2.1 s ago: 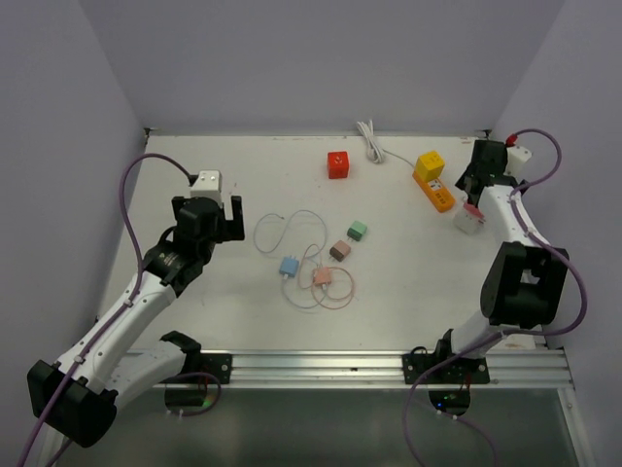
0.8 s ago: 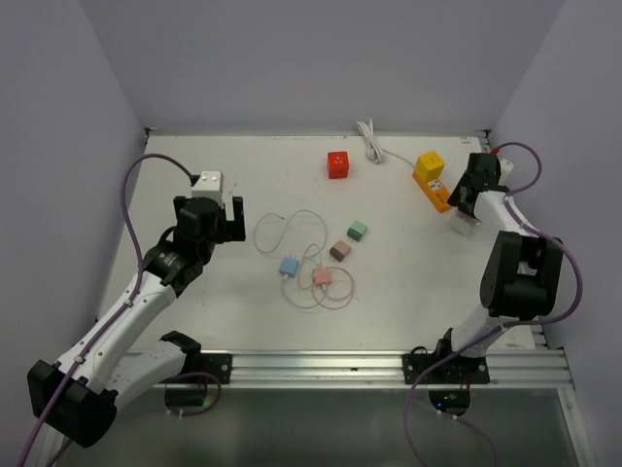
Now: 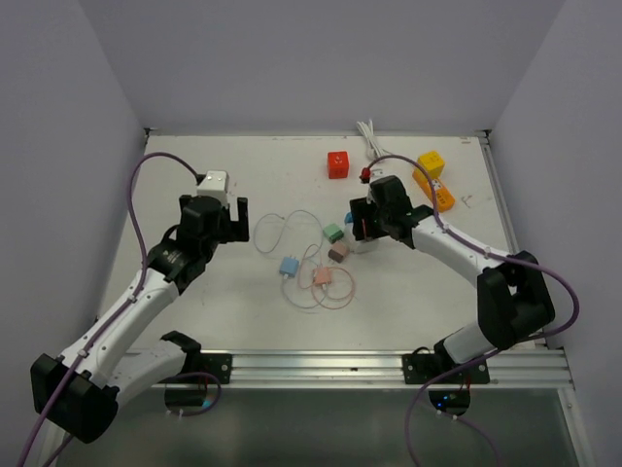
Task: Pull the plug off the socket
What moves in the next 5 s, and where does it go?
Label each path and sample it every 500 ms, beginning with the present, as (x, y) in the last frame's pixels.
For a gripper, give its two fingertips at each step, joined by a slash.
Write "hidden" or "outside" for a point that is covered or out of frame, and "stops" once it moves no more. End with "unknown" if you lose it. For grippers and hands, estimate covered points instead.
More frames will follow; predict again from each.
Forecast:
white cube socket: (361, 235) (344, 235) (321, 233) (294, 236) (281, 234) (277, 234) (274, 236) (272, 237) (259, 234) (245, 229) (260, 215)
pink flat plug: (365, 228) (352, 228) (332, 228) (304, 232) (291, 230) (288, 229) (285, 230) (283, 232) (306, 226) (333, 221) (333, 243)
bright blue flat plug: (354, 216) (338, 217) (317, 215) (292, 218) (280, 213) (277, 213) (275, 215) (273, 217) (260, 215) (247, 210) (265, 197)
white flat plug: (365, 247) (351, 247) (328, 246) (299, 249) (286, 247) (283, 247) (280, 249) (276, 251) (264, 249) (251, 244) (264, 231)
brown charger: (338, 252) (328, 255) (328, 255) (328, 255) (328, 255) (328, 255) (328, 255) (328, 255) (328, 255) (327, 254) (318, 250)
robot's left gripper: (208, 218)/(244, 220) (217, 220)/(252, 224) (233, 225)/(266, 225) (258, 242)/(280, 227) (264, 238)/(283, 222) (263, 237)/(280, 222) (264, 236)/(276, 224) (258, 237)/(272, 227) (228, 248)/(246, 237) (227, 226)/(248, 220) (244, 197)/(266, 202)
robot's right gripper: (355, 232)/(377, 226) (343, 231)/(364, 222) (326, 227)/(345, 216) (296, 237)/(314, 226) (286, 231)/(304, 222) (282, 232)/(300, 222) (281, 233)/(299, 224) (280, 236)/(299, 227) (301, 201)/(322, 194) (327, 229)/(349, 227) (326, 251)/(347, 248)

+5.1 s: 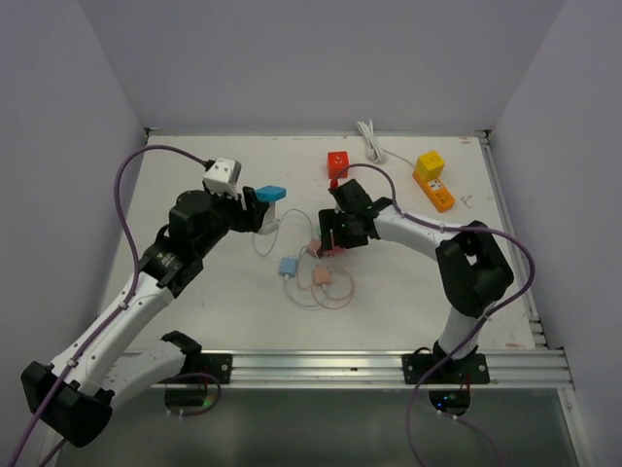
white cube socket: (264, 211) (267, 225) (269, 230) (273, 230) (273, 225) (269, 218) (269, 214) (267, 206) (266, 201) (266, 202) (269, 216)
pink flat plug: (333, 249) (342, 254) stops
bright blue flat plug: (270, 194) (274, 207) (276, 213) (278, 209) (272, 200) (263, 192) (258, 187) (253, 180) (251, 177) (251, 177) (264, 188)
white flat plug: (267, 228) (268, 240) (270, 245) (273, 248) (274, 244) (275, 236) (275, 232) (273, 228) (272, 225) (271, 227) (268, 238)
robot's left gripper: (245, 197)/(267, 202) (248, 212)/(269, 220) (254, 213)/(274, 222) (259, 215)/(278, 226) (262, 218)/(280, 229) (249, 210)/(270, 213) (251, 206)/(270, 205) (246, 201)/(265, 197) (247, 198)/(265, 192) (248, 198)/(265, 193) (254, 204)/(273, 208)
robot's right gripper: (324, 249)/(346, 246) (313, 220)/(337, 212) (284, 232)/(304, 216) (286, 212)/(310, 197) (282, 204)/(306, 189) (286, 221)/(308, 209) (279, 226)/(300, 215) (275, 239)/(295, 228) (270, 242)/(290, 232) (268, 245)/(288, 234) (279, 228)/(305, 213)

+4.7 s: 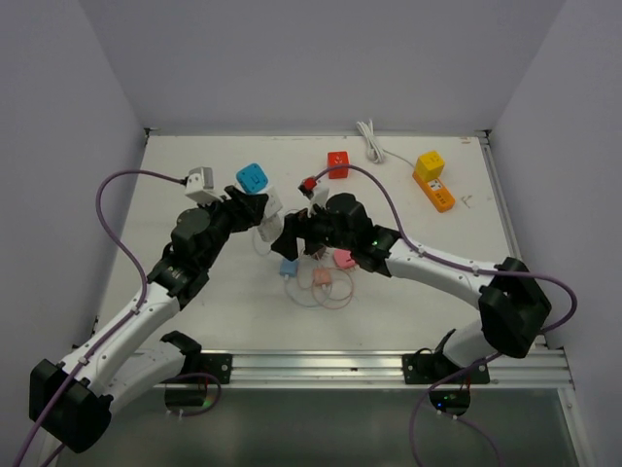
white cube socket: (266, 203) (271, 222) (276, 226) (275, 229) (276, 230) (280, 219) (283, 236) (277, 236) (259, 227) (250, 222) (248, 218)
bright blue flat plug: (252, 178) (271, 193) (280, 199) (279, 205) (280, 208) (285, 194) (313, 152) (331, 157) (347, 216) (350, 236) hidden
white flat plug: (271, 228) (267, 243) (266, 247) (266, 252) (267, 253) (273, 241) (272, 254) (266, 256) (251, 250) (244, 248) (246, 244)
robot's left gripper: (247, 198)/(265, 194) (258, 207)/(277, 214) (263, 210)/(281, 222) (261, 213)/(279, 224) (261, 215)/(279, 224) (266, 205)/(285, 215) (271, 214)/(289, 224) (265, 220)/(283, 229) (238, 212)/(260, 215) (233, 211)/(255, 213) (230, 211)/(252, 212)
robot's right gripper: (273, 246)/(294, 233) (277, 212)/(306, 198) (264, 194)/(296, 185) (263, 203)/(284, 198) (264, 202)/(285, 198) (269, 189)/(291, 184) (288, 151)/(312, 148) (315, 147)/(340, 146) (343, 235)/(365, 231) (337, 235)/(361, 230) (321, 227)/(349, 219)

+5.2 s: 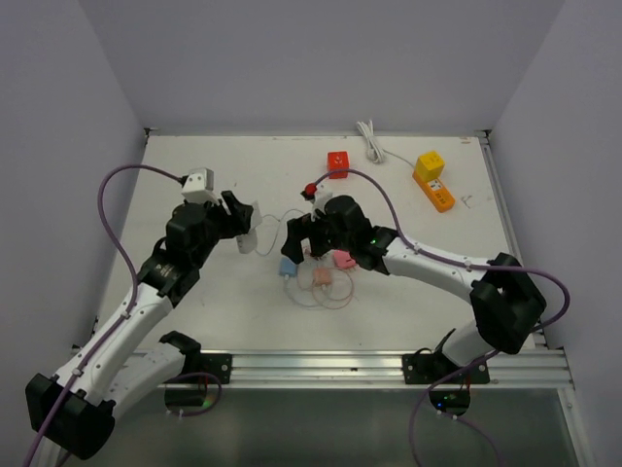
white cube socket: (247, 216) (252, 210) (253, 207) (254, 207) (249, 203) (230, 185) (233, 205) (239, 222) (241, 223) stops
pink flat plug: (346, 257) (346, 257) (346, 257) (346, 257) (346, 257) hidden hidden (343, 257) (323, 256) (303, 255) (289, 254)
white flat plug: (247, 241) (256, 235) (258, 230) (259, 232) (268, 246) (288, 273) (307, 269) hidden hidden hidden (301, 254)
brown charger: (316, 249) (316, 249) (316, 249) (316, 249) (316, 249) hidden hidden (321, 250) (306, 245) (290, 241) (278, 238)
salmon charger with cable: (322, 276) (322, 276) (322, 276) (322, 276) (322, 276) (322, 276) (322, 276) (321, 276) (316, 277) (311, 278) (308, 278)
robot's left gripper: (229, 209)/(250, 206) (233, 203)/(252, 198) (235, 202)/(253, 197) (233, 201)/(252, 196) (237, 204)/(257, 200) (205, 179)/(226, 170) (218, 208)/(239, 201) (222, 227)/(243, 223) (219, 223)/(239, 222) (224, 216)/(253, 216) (205, 186)/(240, 179)
robot's right gripper: (283, 249)/(309, 235) (253, 245)/(275, 228) (244, 238)/(266, 221) (248, 236)/(264, 224) (254, 244)/(269, 232) (276, 289)/(291, 279) (304, 271)/(324, 261) (341, 257)/(363, 254) (338, 260)/(359, 256) (315, 255)/(336, 251) (284, 252)/(308, 246)

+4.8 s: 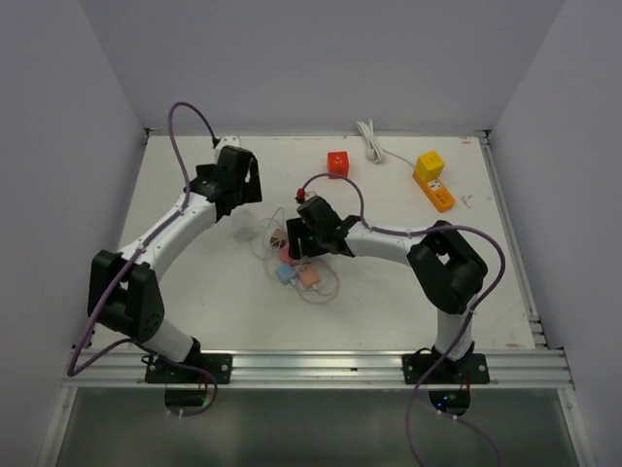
orange power strip: (433, 190) (433, 190) hidden (433, 190) (430, 191) (420, 195) (395, 220) (383, 251) (379, 262) (376, 267) (376, 267)
yellow cube plug: (430, 165) (430, 165) hidden (429, 165) (426, 168) (419, 172) (393, 195) (379, 225) (377, 234) (376, 239) (376, 239)
robot's left gripper: (215, 196)/(249, 192) (189, 180)/(227, 173) (195, 203)/(231, 198) (191, 204)/(228, 199) (191, 204)/(227, 199) (191, 204)/(228, 200) (194, 205)/(230, 200) (216, 203)/(249, 204) (237, 208)/(267, 213) (251, 216)/(282, 222) (312, 213)/(345, 216)
robot's right gripper: (291, 253)/(312, 248) (285, 242)/(314, 233) (385, 198)/(415, 203) (426, 186)/(453, 199) (420, 186)/(447, 192) (406, 198)/(429, 202) (390, 219)/(407, 220) (372, 257)/(389, 256) (369, 267)/(386, 266) (363, 261)/(392, 262) (399, 240)/(432, 250)

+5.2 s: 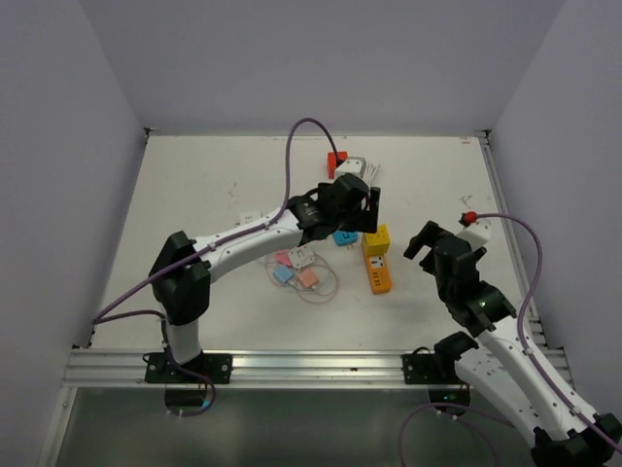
orange power strip: (376, 267) (375, 267) (367, 267) (354, 267) (358, 265) (361, 262) (360, 258) (374, 258) (396, 262) (391, 256) (388, 253)
yellow cube plug: (376, 239) (375, 239) (368, 240) (353, 239) (353, 237) (354, 236) (350, 234) (362, 236) (382, 241) (374, 233) (371, 230)
robot's left gripper: (341, 216)/(375, 221) (359, 228)/(392, 235) (358, 234)/(382, 237) (337, 237)/(360, 237) (339, 234)/(358, 232) (340, 234)/(357, 232) (336, 232)/(352, 231) (326, 227)/(342, 227) (303, 187)/(303, 187) (322, 209)/(349, 213) (350, 231)/(375, 230)
robot's right gripper: (412, 239)/(444, 254) (416, 248)/(448, 265) (410, 248)/(442, 263) (372, 258)/(401, 263) (351, 263)/(376, 268) (352, 259)/(364, 261) (354, 257)/(362, 258) (348, 252)/(357, 252) (393, 267)/(403, 270) (382, 253)/(391, 254) (377, 249)/(387, 249)

